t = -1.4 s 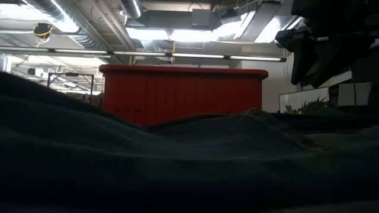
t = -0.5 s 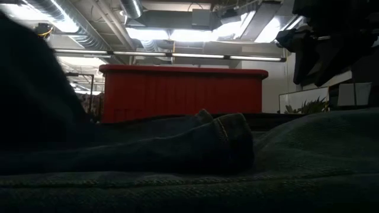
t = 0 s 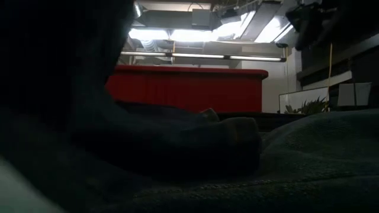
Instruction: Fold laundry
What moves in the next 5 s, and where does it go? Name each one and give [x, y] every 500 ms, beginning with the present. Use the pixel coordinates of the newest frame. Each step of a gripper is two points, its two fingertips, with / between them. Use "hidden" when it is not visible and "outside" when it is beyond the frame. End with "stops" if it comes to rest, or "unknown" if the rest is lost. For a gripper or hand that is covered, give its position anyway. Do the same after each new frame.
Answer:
dark blue jeans: [160, 133] [190, 131] [219, 129] [244, 129] [252, 140] [258, 148] stops
left gripper: outside outside outside outside outside [305, 73]/[317, 71] [293, 56]/[302, 55] [261, 52]/[277, 48] [229, 54]/[280, 45] [225, 51]/[275, 46] [222, 51]/[271, 46]

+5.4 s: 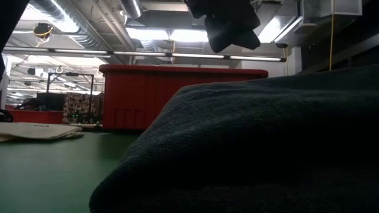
dark blue jeans: [258, 148] [255, 147] [254, 145] [253, 145] [253, 146] [252, 147] [252, 148] [256, 151] [256, 151] [252, 154] [252, 153]
left gripper: [216, 53]/[258, 47] [214, 51]/[255, 46] [213, 51]/[253, 46] [211, 52]/[252, 49] [205, 70]/[242, 67] [199, 93]/[229, 90] [192, 115]/[216, 112] [204, 106]/[220, 105] [235, 82]/[242, 79] [184, 115]/[198, 114] [172, 127]/[192, 124]

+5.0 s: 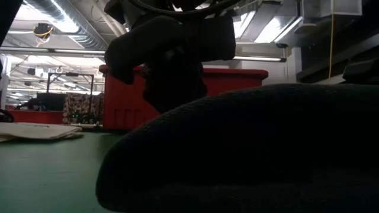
dark blue jeans: [252, 153] [252, 154] [252, 154] [248, 158] [245, 163] [238, 159] [231, 148] [231, 148] [231, 148] [231, 148] [249, 148]
left gripper: [172, 127]/[192, 124] [216, 98]/[227, 95] [200, 47]/[252, 61] [181, 87]/[229, 97] [162, 127]/[206, 132] [136, 147]/[174, 149] [113, 125]/[144, 127] [116, 97]/[141, 103] [123, 89]/[148, 99] [129, 82]/[155, 95] [129, 81]/[155, 95]

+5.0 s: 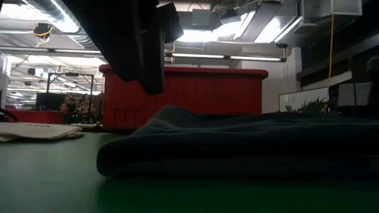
dark blue jeans: [249, 148] [249, 148] [249, 148] [249, 147] [249, 146] [250, 145] [252, 126] [252, 126] [250, 127] [248, 127] [238, 117]
left gripper: [129, 81]/[155, 95] [176, 83]/[185, 82] [181, 100]/[189, 95] [158, 120]/[170, 121] [140, 136]/[156, 144] [121, 153]/[142, 167] [120, 116]/[141, 130] [120, 116]/[141, 130] [116, 116]/[137, 130] [113, 117]/[133, 130] [95, 112]/[115, 125]

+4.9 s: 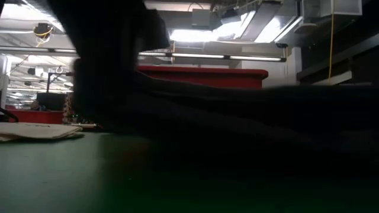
dark blue jeans: [237, 121] [244, 100] [250, 78] [266, 76] [281, 81] [285, 89] [284, 105] [283, 110] [282, 116] stops
left gripper: [95, 112]/[115, 125] outside outside outside [207, 31]/[216, 30] [213, 40]/[221, 38] [217, 62]/[225, 61] [214, 73]/[223, 71] [211, 83]/[220, 82] [201, 85]/[209, 84] [186, 83]/[192, 81]
right gripper: outside outside outside outside outside outside [365, 69]/[375, 74] [363, 77]/[374, 87] [360, 84]/[373, 100] [347, 87]/[360, 102] [326, 89]/[338, 97]

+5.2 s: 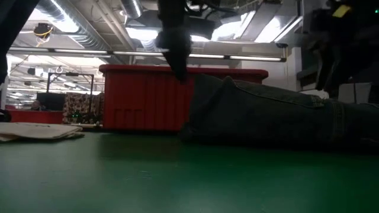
dark blue jeans: [281, 118] [281, 122] [281, 125] [281, 127] [283, 125] [283, 124] [283, 128] [280, 131] [276, 132] [271, 128] [271, 128]
left gripper: [179, 82]/[185, 80] [194, 89]/[200, 87] [194, 110]/[200, 108] [184, 121]/[189, 119] [190, 88]/[195, 86] [211, 87]/[218, 85] [218, 111]/[226, 109] [213, 121]/[222, 119] [206, 117]/[214, 116] [205, 89]/[211, 86] [220, 62]/[228, 55]
right gripper: [318, 90]/[329, 95] [325, 109]/[342, 110] [332, 118]/[349, 119] [335, 119]/[352, 120] [331, 110]/[346, 111] [320, 99]/[331, 104] [322, 115]/[338, 118] [332, 122]/[347, 124] [342, 115]/[352, 117] [345, 83]/[354, 84] [326, 61]/[345, 64]

